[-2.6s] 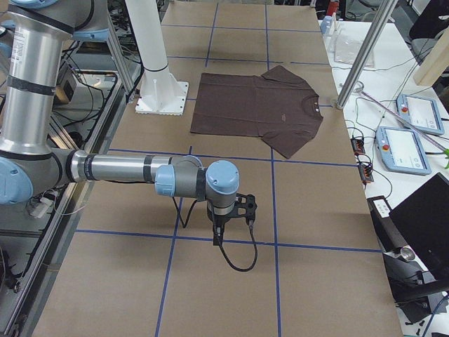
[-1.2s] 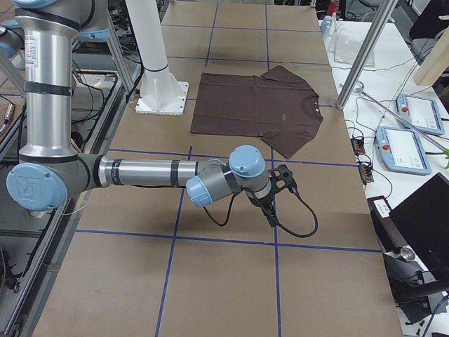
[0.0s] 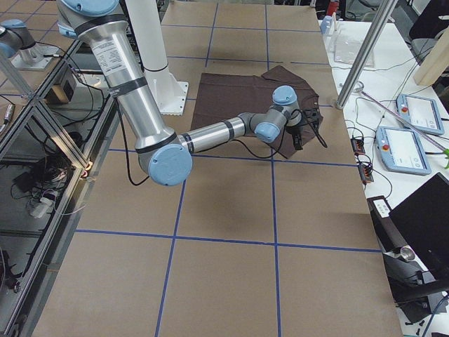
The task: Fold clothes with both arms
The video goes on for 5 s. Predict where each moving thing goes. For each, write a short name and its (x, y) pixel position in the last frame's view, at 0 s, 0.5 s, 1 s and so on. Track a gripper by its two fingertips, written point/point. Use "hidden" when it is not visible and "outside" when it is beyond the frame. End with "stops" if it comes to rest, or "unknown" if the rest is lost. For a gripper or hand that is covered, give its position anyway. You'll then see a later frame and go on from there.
robot's left gripper: outside outside outside outside outside outside outside outside outside outside (281, 6)/(276, 11)
robot's right gripper: (299, 136)/(300, 150) (294, 145)/(295, 156) (290, 148)/(291, 157) (289, 149)/(289, 157) (288, 150)/(288, 159) (288, 152)/(289, 156) (293, 139)/(294, 139) (290, 117)/(290, 118) (288, 113)/(288, 116) (298, 104)/(299, 115) (311, 118)/(315, 135)

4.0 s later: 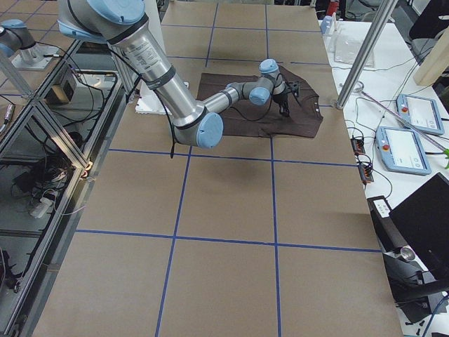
robot's left gripper: outside outside (280, 6)/(276, 11) (282, 34)/(282, 38) (282, 56)/(283, 60) (278, 63)/(279, 68) (278, 65)/(278, 69) (278, 65)/(279, 70) (279, 67)/(279, 69) (282, 69)/(282, 69) (283, 74)/(283, 74)
robot's right gripper: (288, 114)/(288, 116) (298, 104)/(298, 115) (310, 117)/(315, 134) (312, 147)/(319, 167) (310, 153)/(317, 172) (308, 154)/(315, 174) stops

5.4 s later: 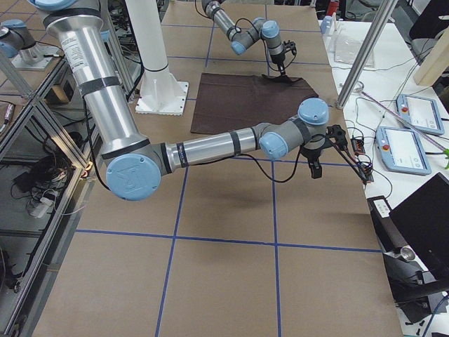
robot's left gripper: (283, 78)/(283, 78) (280, 69)/(280, 77) (261, 58)/(260, 66) (237, 58)/(234, 64) (215, 66)/(214, 72) (209, 71)/(208, 77) (207, 72)/(206, 77) (205, 73)/(204, 78) (204, 75)/(203, 78) stops
robot's right gripper: (307, 156)/(314, 176) (302, 147)/(308, 166) (263, 126)/(263, 144) (226, 115)/(222, 130) (207, 114)/(203, 129) (206, 114)/(201, 128) (206, 114)/(201, 128) (206, 114)/(201, 128) (206, 114)/(201, 128) (205, 113)/(201, 128) (200, 116)/(195, 128)

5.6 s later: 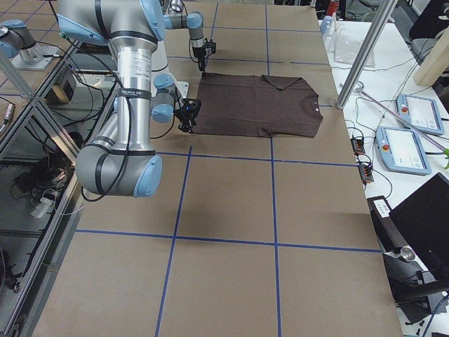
dark brown T-shirt: (255, 106) (255, 106) (255, 106) (256, 105) (257, 103) (266, 103) (276, 104) (281, 104) (284, 105) stops
robot's left gripper: (204, 76)/(204, 77) (205, 76)/(205, 76) (205, 76)/(205, 76) (205, 76)/(205, 76) (209, 64)/(209, 65) (230, 49)/(230, 49) (256, 43)/(256, 43) (276, 50)/(276, 50) (291, 57)/(291, 57) (297, 65)/(297, 65) (296, 69)/(296, 70)
robot's right gripper: (195, 126)/(192, 133) (195, 128)/(192, 134) (195, 129)/(193, 133) (194, 129)/(194, 129) (200, 117)/(200, 117) (218, 106)/(218, 107) (249, 95)/(249, 95) (277, 97)/(277, 97) (297, 107)/(297, 108) (302, 117)/(302, 118) (301, 122)/(301, 123)

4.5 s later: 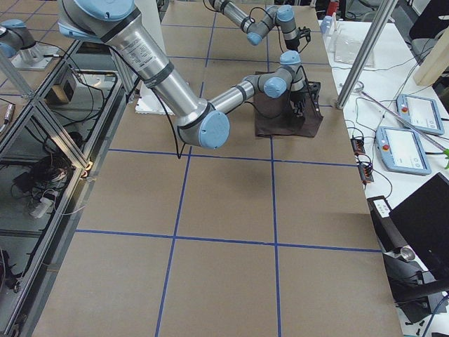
dark brown T-shirt: (287, 105) (287, 106) (287, 106) (287, 106) (287, 106) (287, 105) (286, 104) (288, 101) (292, 96) (296, 92) (296, 91)
robot's left gripper: (297, 66)/(297, 66) (296, 70)/(296, 70) (286, 59)/(285, 65) (264, 60)/(263, 67) (258, 73)/(258, 76) (259, 76)/(259, 78) (259, 77)/(259, 77) (275, 64)/(275, 64) (300, 61)/(300, 61) (308, 55)/(308, 58) (304, 47)/(302, 55)
robot's right gripper: (302, 118)/(302, 118) (301, 122)/(301, 123) (302, 113)/(300, 122) (300, 108)/(298, 121) (299, 107)/(298, 120) (299, 108)/(297, 121) (299, 109)/(297, 122) (298, 109)/(296, 122) (298, 107)/(296, 120) (298, 104)/(296, 117) (299, 102)/(297, 112)

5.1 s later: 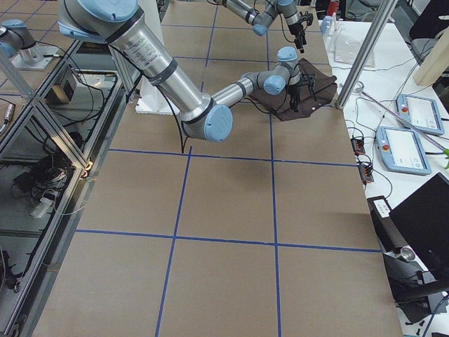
dark brown T-shirt: (296, 91) (296, 91) (296, 91) (296, 91) (296, 91) (296, 91) (292, 91) (287, 93) (266, 101) (257, 105) (252, 106)
robot's right gripper: (298, 102)/(296, 112) (290, 107)/(289, 115) (287, 110)/(286, 117) (286, 112)/(285, 119) (285, 113)/(284, 120) (285, 116)/(284, 120) (286, 117)/(286, 117) (268, 108)/(268, 109) (226, 102)/(226, 102) (213, 110)/(212, 110) (211, 109)/(210, 112)

